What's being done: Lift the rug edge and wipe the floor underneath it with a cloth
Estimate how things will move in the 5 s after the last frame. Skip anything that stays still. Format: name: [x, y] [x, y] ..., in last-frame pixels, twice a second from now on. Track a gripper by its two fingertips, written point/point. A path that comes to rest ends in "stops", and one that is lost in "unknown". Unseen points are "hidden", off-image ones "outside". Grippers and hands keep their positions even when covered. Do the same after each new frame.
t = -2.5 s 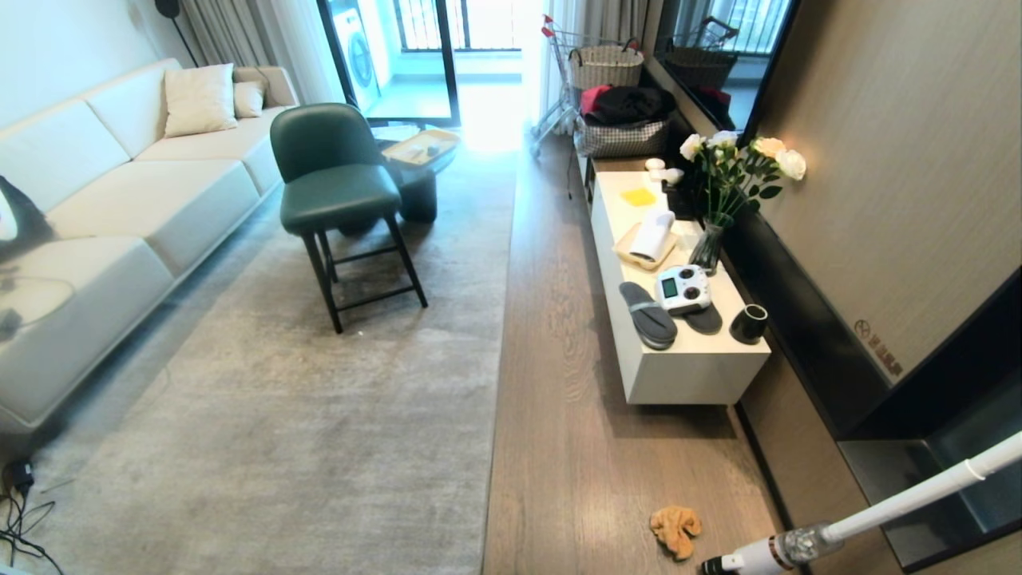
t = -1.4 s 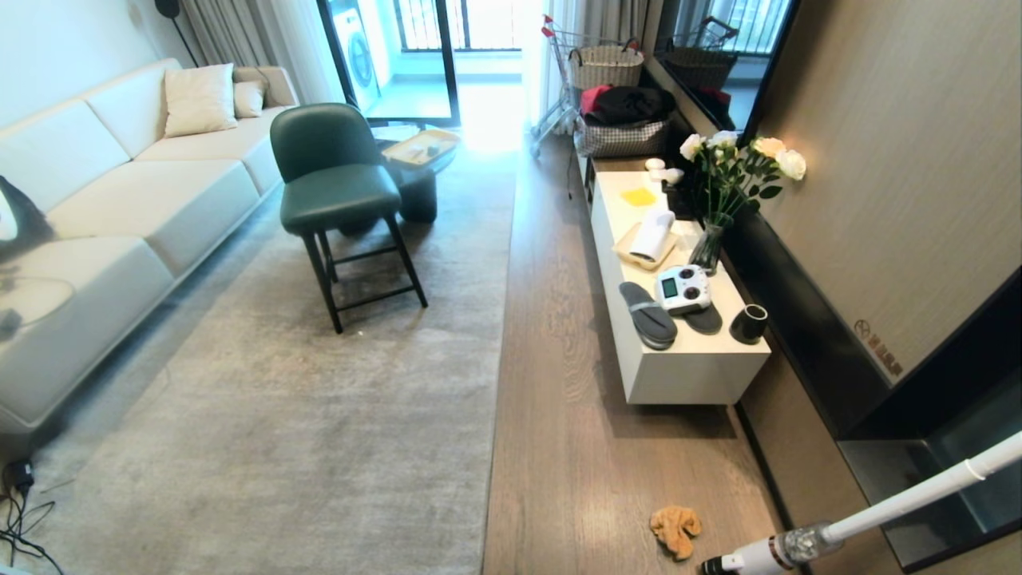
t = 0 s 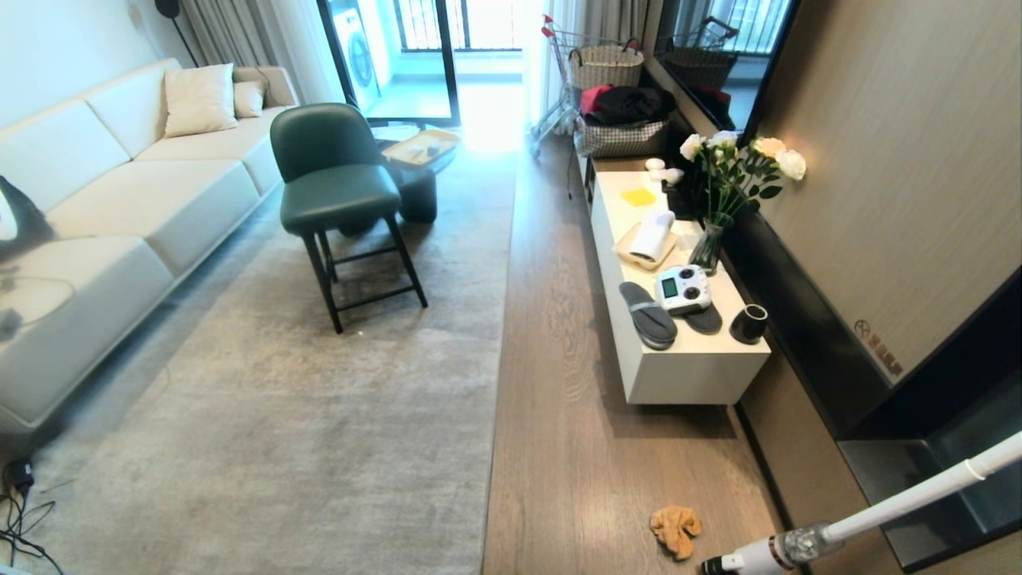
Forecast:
orange cloth: [675, 529] [675, 529] [676, 528] [679, 525] [681, 521] [687, 515] [694, 505] [703, 494] [713, 482] [716, 478] [719, 474]

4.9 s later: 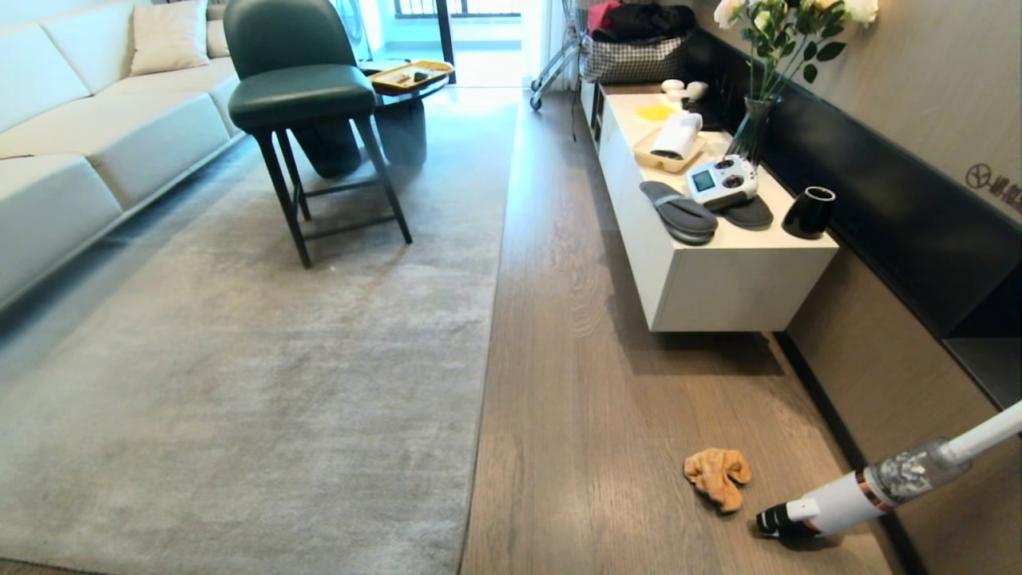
orange cloth: [717, 476] [719, 474] [719, 474] [720, 469] [722, 450] [727, 428] [733, 407] [744, 387] [756, 366] [768, 345] [787, 326]

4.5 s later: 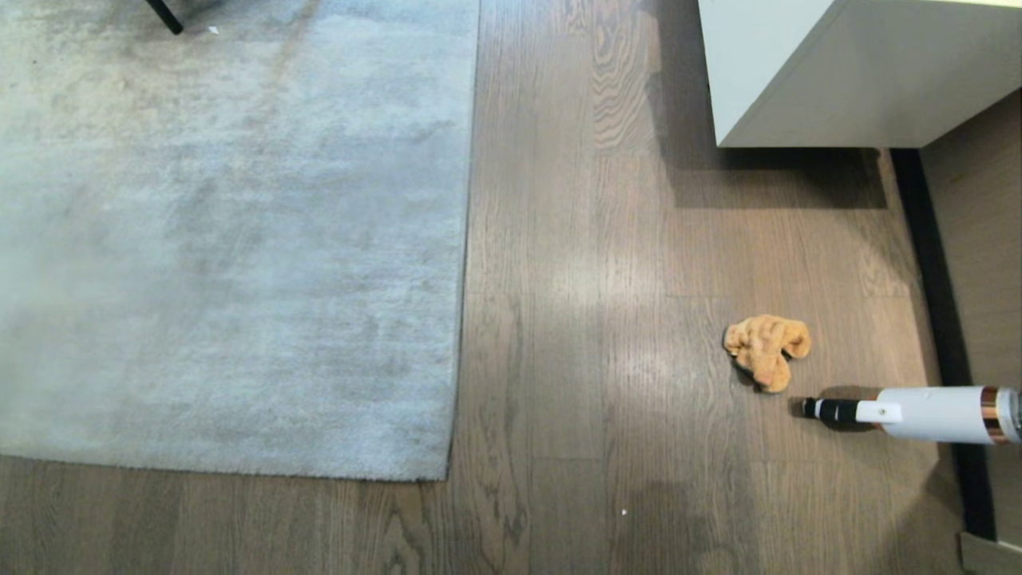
orange cloth: [766, 347] [786, 327] [805, 308] [833, 289] [867, 270] [894, 259] stops

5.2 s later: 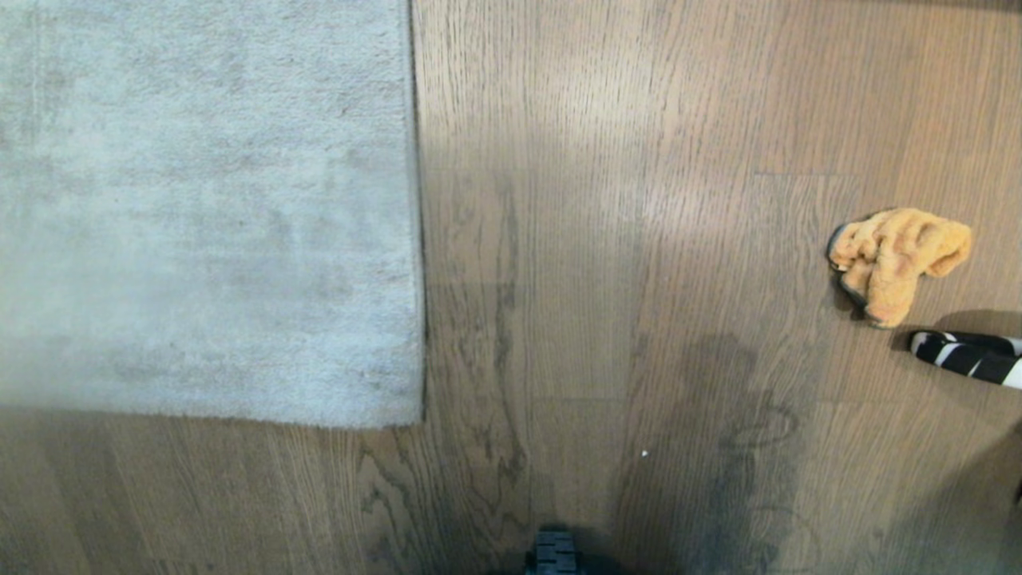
orange cloth: [896, 259] [896, 259] [896, 259] [896, 259] [896, 259] [896, 259] [897, 261] [897, 262] [899, 261] [907, 260] [931, 286]
robot's right gripper: outside outside [982, 439]/[985, 439] [941, 365]/[974, 359] [903, 329]/[980, 322] [894, 276]/[985, 271] [888, 260]/[983, 256] [876, 258]/[968, 257] [890, 257]/[944, 256] [921, 255]/[928, 255] [964, 277]/[972, 277]

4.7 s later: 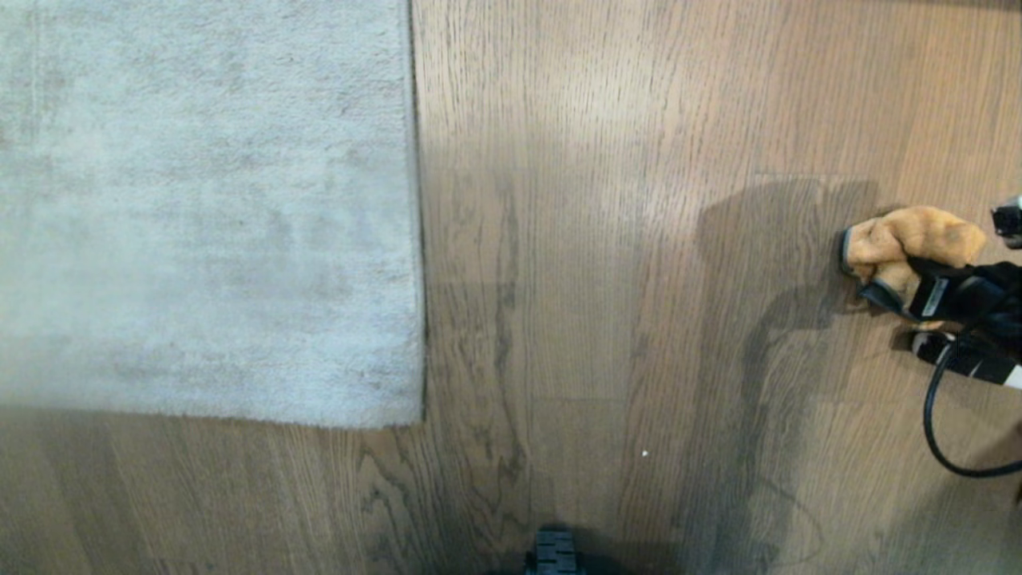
orange cloth: [910, 260] [941, 300] [966, 346] [981, 411] [985, 471] [972, 504] [956, 518] [957, 517] [965, 512] stops
robot's right gripper: [931, 257]/[939, 256] [987, 292]/[995, 292] outside outside outside outside outside outside stops

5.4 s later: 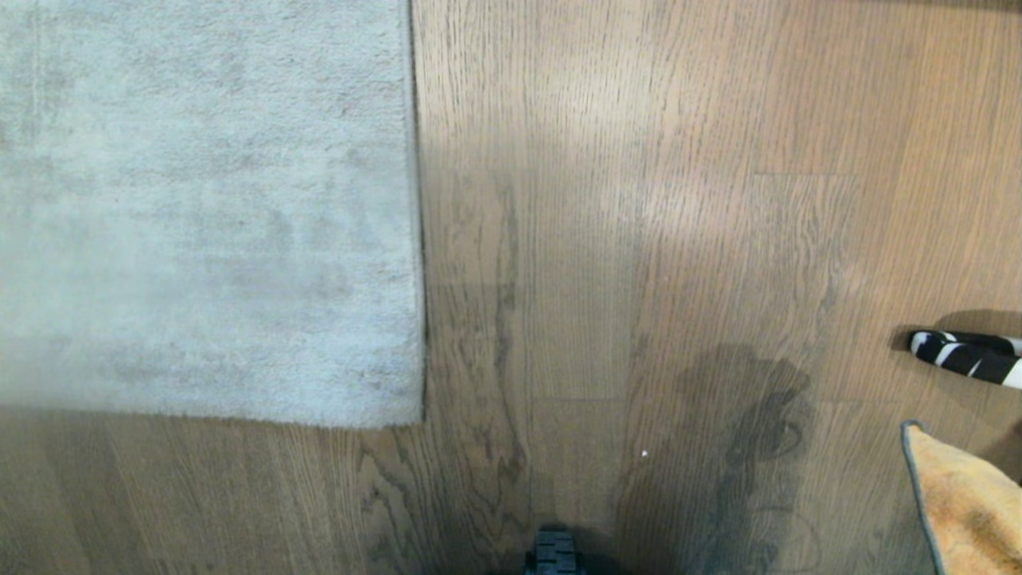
robot's left gripper: outside outside outside outside [200, 570]/[202, 571] [305, 479]/[307, 480] [390, 426]/[392, 426] [421, 409]/[422, 410] [422, 411]/[442, 415] [392, 406]/[451, 420] [378, 393]/[450, 415]

